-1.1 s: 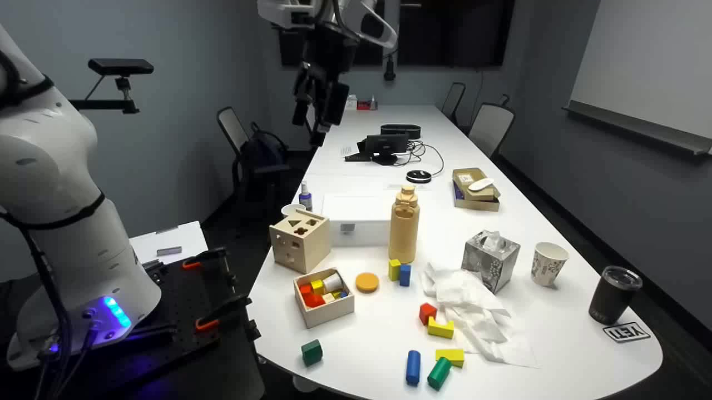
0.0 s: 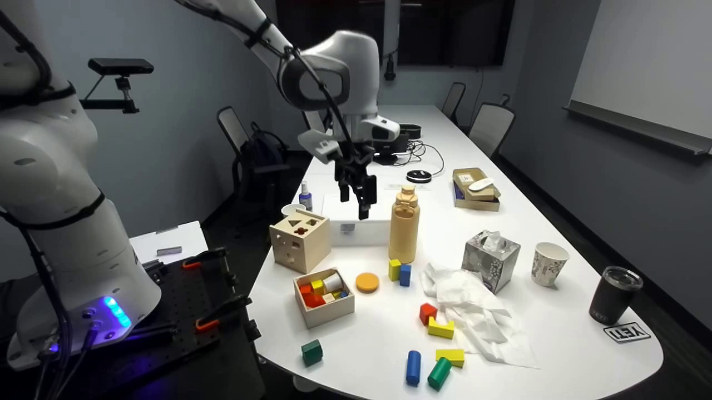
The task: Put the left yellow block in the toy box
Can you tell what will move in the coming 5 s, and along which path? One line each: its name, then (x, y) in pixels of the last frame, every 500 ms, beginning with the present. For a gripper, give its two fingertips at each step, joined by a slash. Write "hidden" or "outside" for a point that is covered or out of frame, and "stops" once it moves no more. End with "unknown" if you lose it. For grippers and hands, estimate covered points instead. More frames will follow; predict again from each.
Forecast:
yellow block: (394, 270) (394, 270) (394, 270) (394, 270) (394, 270) (394, 270) (394, 270) (378, 260) (343, 233) (305, 213) (295, 213)
gripper: (364, 217)/(346, 201) (375, 253)/(357, 239) (392, 256)/(375, 243) (398, 268)/(381, 255) (399, 273)/(383, 260) (396, 273)/(389, 267) (396, 272)/(390, 268) (383, 265)/(377, 261) (347, 237)/(340, 234) (307, 213)/(299, 211) (300, 217)/(291, 215)

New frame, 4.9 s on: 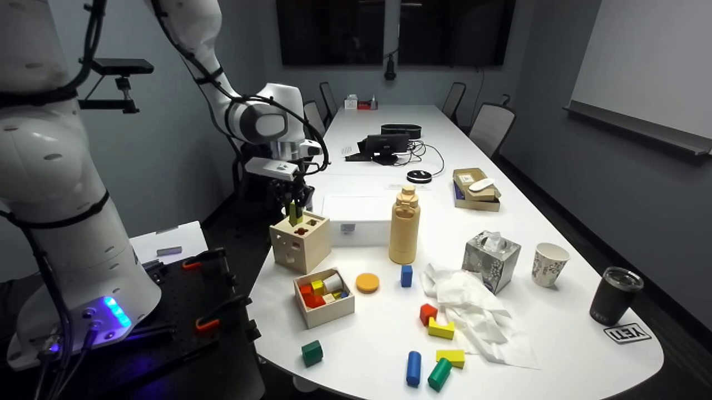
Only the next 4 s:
yellow block: (295, 213) (297, 213) (309, 213) (310, 214) (310, 216) (310, 217) hidden hidden hidden
gripper: (300, 216)/(291, 214) (301, 217)/(292, 215) (313, 217)/(305, 215) (316, 221)/(308, 218) (314, 219)/(306, 217) (316, 219)/(308, 217) (318, 221)/(307, 218) (326, 218)/(303, 212) (328, 208)/(305, 203)

